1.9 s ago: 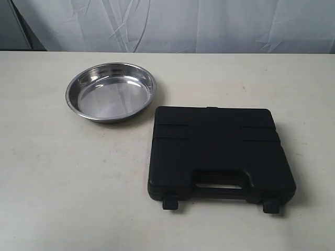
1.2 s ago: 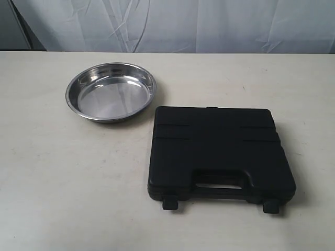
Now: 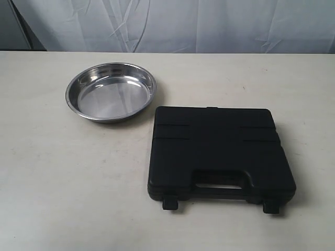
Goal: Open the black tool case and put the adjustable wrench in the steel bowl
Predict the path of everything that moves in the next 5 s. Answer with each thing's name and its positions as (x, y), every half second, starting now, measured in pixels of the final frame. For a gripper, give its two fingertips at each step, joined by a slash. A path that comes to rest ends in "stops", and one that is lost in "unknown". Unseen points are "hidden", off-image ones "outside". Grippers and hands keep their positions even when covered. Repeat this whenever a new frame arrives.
black tool case: (221, 155) (221, 155) (221, 155) (221, 155) (224, 162) (227, 168) (234, 161) (246, 133) (220, 153) (194, 173) (174, 188)
black-handled adjustable wrench: hidden hidden hidden hidden hidden hidden (232, 165) (236, 152) (192, 169) (149, 186) (114, 200)
robot's right gripper: outside (263, 152)/(263, 152) (218, 206)/(222, 190) (212, 203)/(216, 189) (214, 204)/(217, 191) (214, 186)/(217, 172) (220, 110)/(224, 101) (263, 56)/(269, 50) (292, 45)/(298, 40) (292, 105)/(292, 105) (271, 93)/(271, 93)

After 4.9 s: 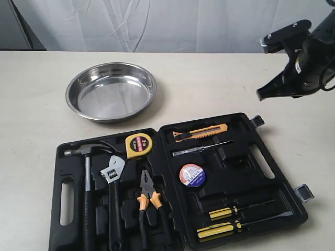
black tool case: (174, 188) (172, 189) (171, 189) (159, 191) (159, 191) (159, 191) (159, 191) (159, 191) (158, 190) (160, 187) (163, 185)
black-handled adjustable wrench: (114, 200) (112, 201) (110, 201) (98, 204) (98, 204) (98, 204) (98, 204) (97, 204) (98, 202) (100, 199) (103, 197)
robot's right gripper: (293, 92)/(293, 92) (147, 154)/(147, 154) (107, 200)/(135, 185) (86, 194)/(117, 181) (75, 204)/(107, 190) (88, 204)/(107, 194) (82, 211)/(103, 200) (81, 210)/(101, 199) (79, 206)/(99, 197) (95, 201)/(114, 191) (98, 204)/(114, 196)

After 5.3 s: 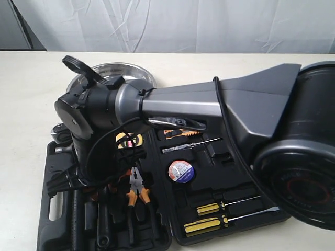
black tool case: (163, 185) (165, 176) (165, 175) (163, 175) (161, 176) (161, 176) (161, 174) (161, 168) (157, 162) stops
black-handled adjustable wrench: (103, 197) (108, 189) (108, 189) (106, 189) (105, 190) (105, 190) (106, 188) (111, 183) (114, 176) (116, 132) (115, 86)
robot's right gripper: (98, 204)/(114, 196) (100, 166)/(100, 166) (109, 185)/(109, 185) (99, 190)/(116, 182) (91, 191)/(108, 183) (94, 192)/(111, 185) (98, 197)/(113, 191) (100, 189)/(115, 182) (104, 178)/(117, 171) (106, 137)/(118, 128) (107, 87)/(118, 82)

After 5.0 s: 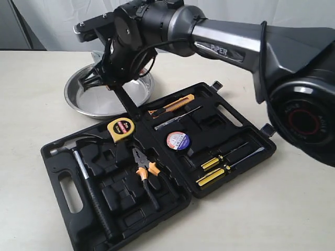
black-handled adjustable wrench: (115, 86) (120, 71) (116, 75) (115, 80) (112, 91) stops
robot's right gripper: (107, 87)/(118, 82) (114, 71)/(123, 67) (109, 71)/(118, 67) (110, 78)/(118, 74) (105, 81)/(120, 75) (107, 78)/(108, 78) (75, 44)/(75, 44) (127, 69)/(127, 69) (214, 108)/(214, 108) (196, 63)/(196, 63) (254, 74)/(254, 74)

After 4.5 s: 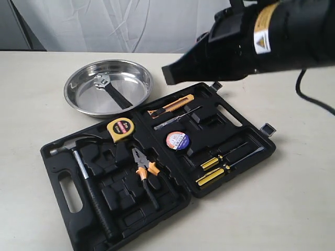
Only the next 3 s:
robot's right gripper: (193, 62)/(193, 62) (265, 74)/(265, 74) outside outside outside outside outside

